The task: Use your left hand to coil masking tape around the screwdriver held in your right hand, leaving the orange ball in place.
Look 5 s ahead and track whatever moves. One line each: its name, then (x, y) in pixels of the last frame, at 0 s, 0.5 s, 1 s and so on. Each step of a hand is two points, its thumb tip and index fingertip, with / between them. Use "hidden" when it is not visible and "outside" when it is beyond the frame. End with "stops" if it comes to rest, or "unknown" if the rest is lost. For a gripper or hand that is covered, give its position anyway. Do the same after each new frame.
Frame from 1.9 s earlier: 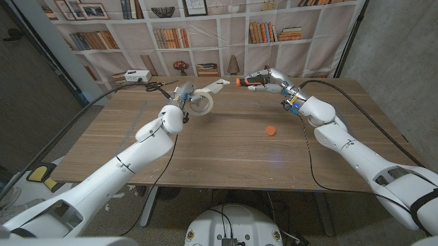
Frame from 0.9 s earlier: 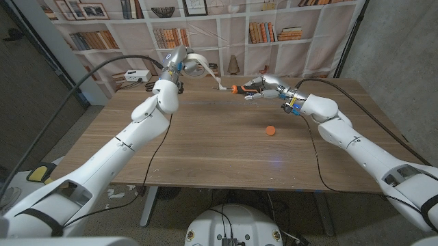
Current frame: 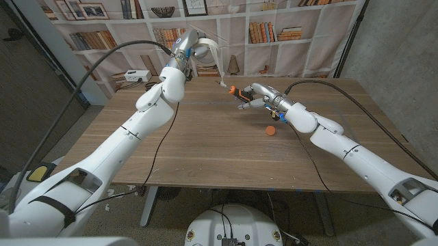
masking tape roll: (206, 52) (209, 51) (211, 53) (214, 56) (216, 59) (217, 66) (218, 74) (218, 86) (217, 98) (212, 100) (206, 99)
orange and black screwdriver: (239, 93) (241, 91) (240, 90) (239, 89) (238, 89) (242, 87) (247, 84) (251, 81) (256, 78) stops
left hand: (205, 50)/(207, 41) (208, 49)/(209, 40) (211, 51)/(212, 41) (215, 53)/(215, 45) (218, 55)/(217, 49) (219, 61)/(218, 59) (220, 69)/(219, 70) (220, 81)/(219, 82) (219, 92)/(218, 94) (214, 94)/(213, 96) (207, 94)/(207, 96)
right hand: (238, 107)/(242, 92) (242, 103)/(243, 91) (243, 101)/(245, 87) (243, 100)/(244, 85) (242, 99)/(243, 84) (246, 97)/(247, 82) (250, 95)/(251, 79) (253, 92)/(255, 77) (257, 89)/(258, 74) (259, 88)/(260, 73) (260, 87)/(261, 73)

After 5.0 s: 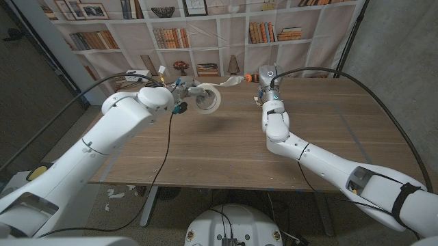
masking tape roll: (206, 99) (202, 92) (200, 89) (201, 90) (199, 94) (198, 102) (199, 109) (201, 114) (203, 120) (205, 123) (205, 123)
orange and black screwdriver: (255, 78) (258, 82) (260, 83) (259, 86) (257, 92) (253, 102) (251, 112) (250, 117) stops
left hand: (207, 94)/(207, 96) (202, 87)/(202, 87) (201, 85)/(200, 83) (201, 87)/(200, 84) (199, 90)/(199, 87) (199, 98)/(198, 96) (200, 105)/(197, 103) (201, 107)/(196, 103) (202, 104)/(194, 93) (207, 97)/(197, 77) (213, 89)/(202, 67)
right hand: (260, 87)/(261, 73) (267, 87)/(267, 74) (272, 87)/(271, 74) (272, 89)/(270, 75) (270, 94)/(266, 81) (266, 103)/(261, 91) (263, 112)/(256, 100) (262, 116)/(256, 104) (263, 109)/(262, 96) (266, 94)/(268, 81) (264, 86)/(267, 72)

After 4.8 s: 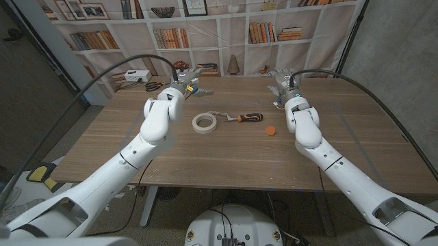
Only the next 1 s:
left hand: (213, 92)/(203, 68) (212, 84)/(201, 65) (212, 78)/(200, 61)
right hand: (268, 86)/(269, 72) (260, 86)/(264, 72) (253, 85)/(261, 72)

